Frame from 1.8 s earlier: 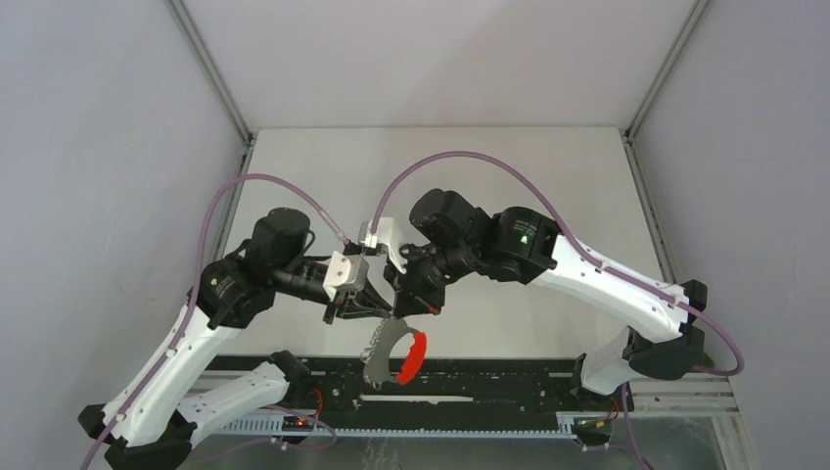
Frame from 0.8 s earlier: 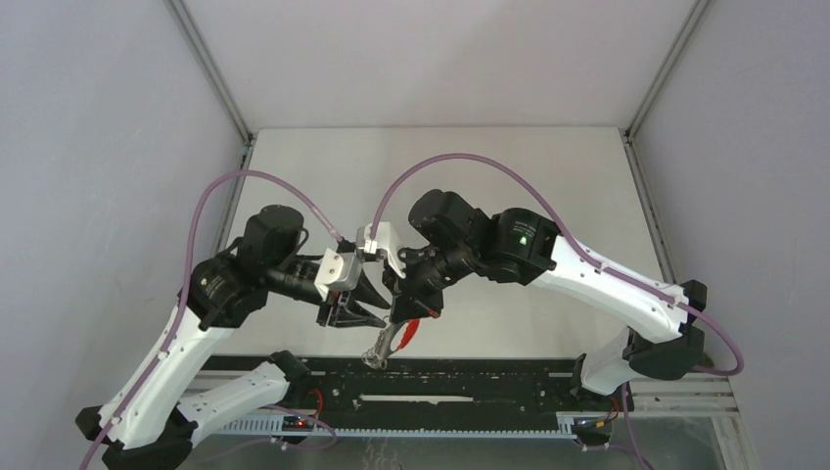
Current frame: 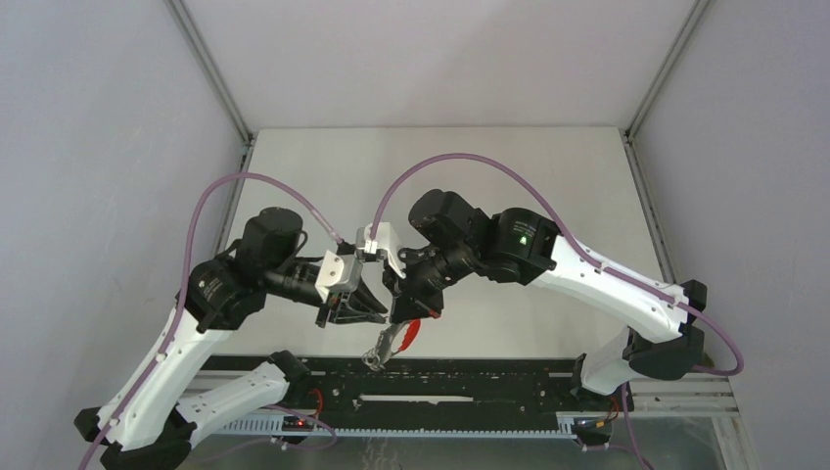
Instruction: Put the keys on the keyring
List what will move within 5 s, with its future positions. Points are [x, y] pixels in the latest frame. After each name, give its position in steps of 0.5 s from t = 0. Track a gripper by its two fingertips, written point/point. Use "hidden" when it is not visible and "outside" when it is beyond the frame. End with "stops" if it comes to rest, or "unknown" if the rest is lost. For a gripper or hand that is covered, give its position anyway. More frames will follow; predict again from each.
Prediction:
metal keyring holder with red handle: [392, 343] [398, 338] [398, 332] [402, 314] [404, 304] [404, 301] [404, 299] [403, 302] [401, 308] stops
robot's left gripper: [388, 314]/[387, 319] [389, 317]/[389, 317] [388, 314]/[388, 314] [393, 294]/[393, 294] [398, 277]/[398, 277] [398, 276]/[398, 276] [398, 276]/[398, 276] [398, 279]/[397, 285] [399, 290]/[399, 291] [391, 300]/[390, 306] [392, 297]/[391, 303]
robot's right gripper: [392, 320]/[392, 320] [392, 318]/[392, 318] [389, 313]/[389, 312] [412, 287]/[413, 258] [413, 286]/[411, 265] [408, 280]/[405, 263] [399, 275]/[399, 275] [399, 283]/[399, 283] [392, 286]/[392, 286] stops

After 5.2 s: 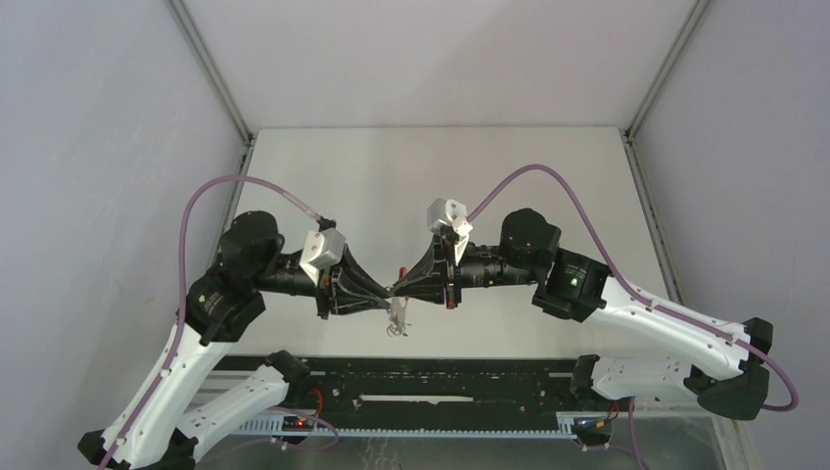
metal keyring holder with red handle: [398, 302] [392, 317] [392, 322] [393, 320] [381, 342] [379, 350] [374, 353] [369, 355] [370, 346] [372, 340] [384, 317]
key with black tag: hidden hidden hidden hidden [311, 275] [311, 275] hidden hidden [316, 274] [361, 282] [412, 289]
robot's left gripper: [392, 297]/[391, 303] [391, 300]/[391, 302] [390, 302]/[390, 302] [383, 313]/[383, 313] [370, 340]/[370, 340] [366, 344]/[366, 344] [366, 340]/[366, 340] [361, 345]/[361, 345] [365, 337]/[365, 337] [367, 329]/[367, 329] [385, 304]/[385, 304]
robot's right gripper: [390, 290]/[390, 290] [386, 296]/[386, 296] [387, 297]/[387, 297] [395, 313]/[393, 281] [431, 304]/[429, 270] [399, 267]/[414, 236] [321, 276]/[338, 255] [299, 273]/[315, 252] [319, 264]/[321, 262] [360, 276]/[360, 276] [416, 279]/[416, 279]

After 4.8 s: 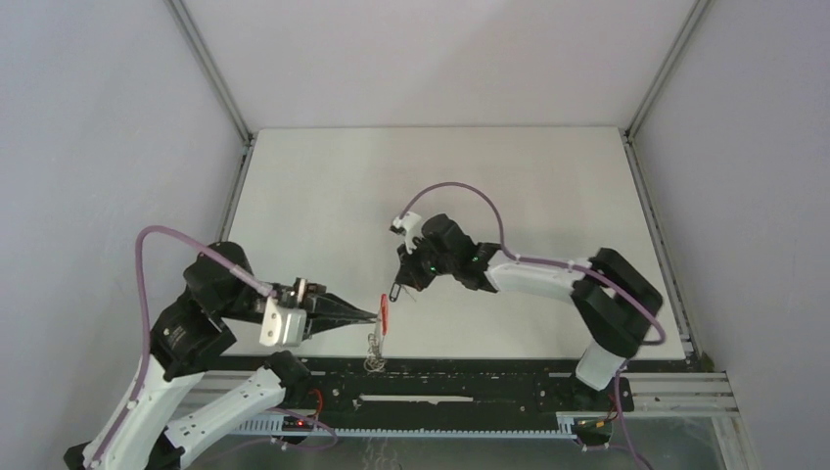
metal keyring holder with red handle: [379, 331] [395, 286] [401, 295] [400, 297] [396, 295] [396, 287] [398, 282] [395, 289] [393, 290] [398, 286] [398, 293]
key with black tag: [397, 291] [443, 286] [459, 310] [462, 312] [463, 313] [463, 313] [463, 313] [463, 313] [463, 313] hidden hidden
robot's left gripper: [377, 318]/[377, 318] [395, 277]/[395, 277] [398, 273]/[398, 273] [395, 275]/[395, 275] [394, 276]/[394, 276] [394, 272]/[394, 272] [394, 270]/[394, 270] [393, 271]/[393, 271] stops
robot's right gripper: [398, 279]/[398, 279] [446, 274]/[446, 274] [458, 298]/[459, 297] [447, 292]/[473, 279] [454, 299]/[484, 292] [465, 302]/[478, 302] [458, 308]/[471, 309] [457, 311]/[469, 312] [460, 310]/[468, 311] [466, 309]/[466, 309] [457, 298]/[457, 298]

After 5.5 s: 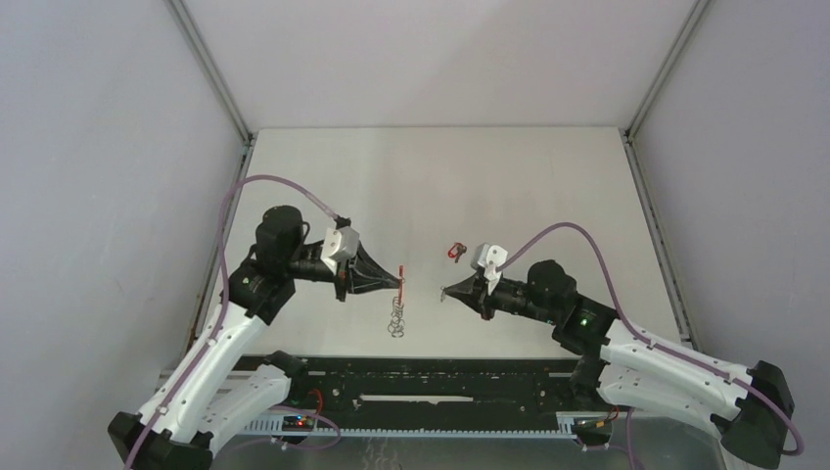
metal keyring holder with red handle: [398, 300] [406, 297] [412, 299] [411, 315] [410, 309] [411, 300] [413, 300] [414, 308] [414, 306] [415, 305] [415, 300]
key with black tag: [445, 293] [432, 281] [424, 289] [421, 291] [421, 291] [421, 291] [420, 289] stops
robot's right gripper: [446, 289]/[446, 289] [432, 275]/[432, 275] [422, 290]/[422, 290] [420, 289]/[420, 289] [420, 291]/[420, 291] [420, 291]/[420, 291] [421, 289]/[421, 289] stops

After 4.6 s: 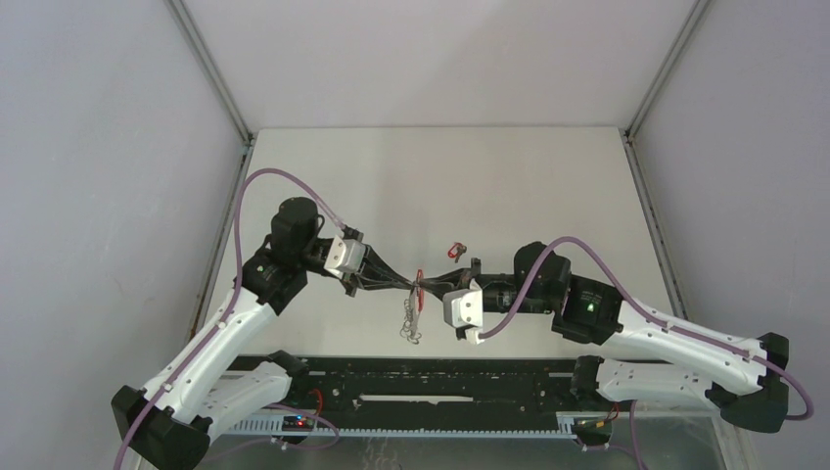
metal keyring holder with red handle: [415, 305] [415, 297] [414, 295] [414, 300] [412, 301] [408, 305] [413, 297] [420, 287] [418, 303] [415, 311] [419, 302]
key with black tag: [420, 284] [419, 283] [418, 282] [413, 282] [409, 280] [404, 277] [407, 268] [414, 263] [414, 275] [411, 287] [413, 283]
robot's left gripper: [411, 286]/[411, 286] [410, 286]/[410, 286] [410, 287]/[410, 287] [409, 290]/[409, 290] [408, 292]/[408, 292] [408, 292]/[408, 292] [410, 283]/[410, 283] [415, 267]/[415, 267] [415, 284]/[415, 284] stops
robot's right gripper: [419, 284]/[419, 284] [416, 285]/[416, 285] [415, 283]/[415, 283] [411, 284]/[411, 284] [404, 281]/[404, 281] [397, 279]/[397, 279] [398, 270]/[397, 266] [403, 254]/[400, 239] [406, 273]/[401, 259] [404, 283]/[396, 262] [406, 283]/[397, 257]

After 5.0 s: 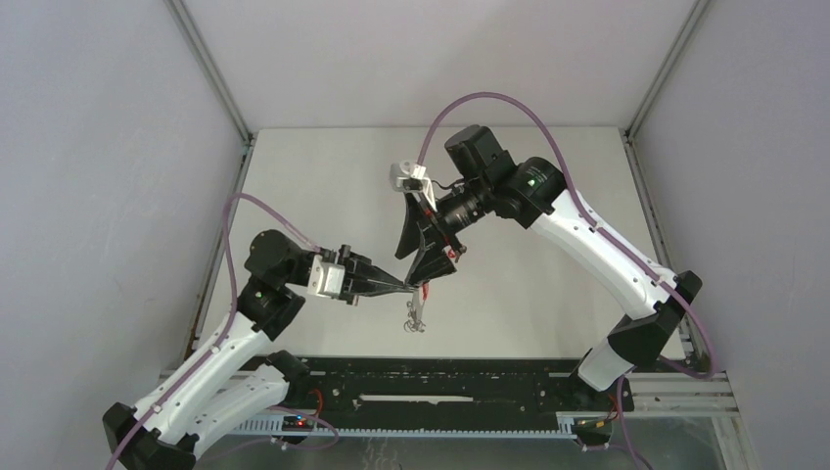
metal keyring holder with red handle: [419, 301] [415, 310] [416, 304] [419, 283] [417, 280] [415, 278] [415, 277] [416, 276] [415, 274] [414, 280] [412, 296]
key with black tag: [414, 283] [409, 281] [407, 275] [407, 259] [404, 253] [402, 248] [402, 247] [402, 247] [403, 251] hidden hidden
robot's left gripper: [413, 288]/[413, 288] [412, 290]/[412, 290] [414, 286]/[414, 286] [410, 266]/[410, 266] [406, 252]/[406, 252] [408, 257]/[408, 257] [409, 259]/[409, 259] [409, 259]/[409, 259] [409, 257]/[410, 263] [398, 256]/[401, 294] [401, 266]/[400, 288]
robot's right gripper: [406, 283]/[397, 258] [408, 283]/[398, 260] [411, 268]/[401, 240] [414, 228]/[417, 192] [423, 265]/[416, 222] [409, 263]/[404, 240] [406, 262]/[404, 244] [406, 253]/[406, 253] [405, 253]/[405, 253] [416, 259]/[416, 259] [411, 282]/[411, 282]

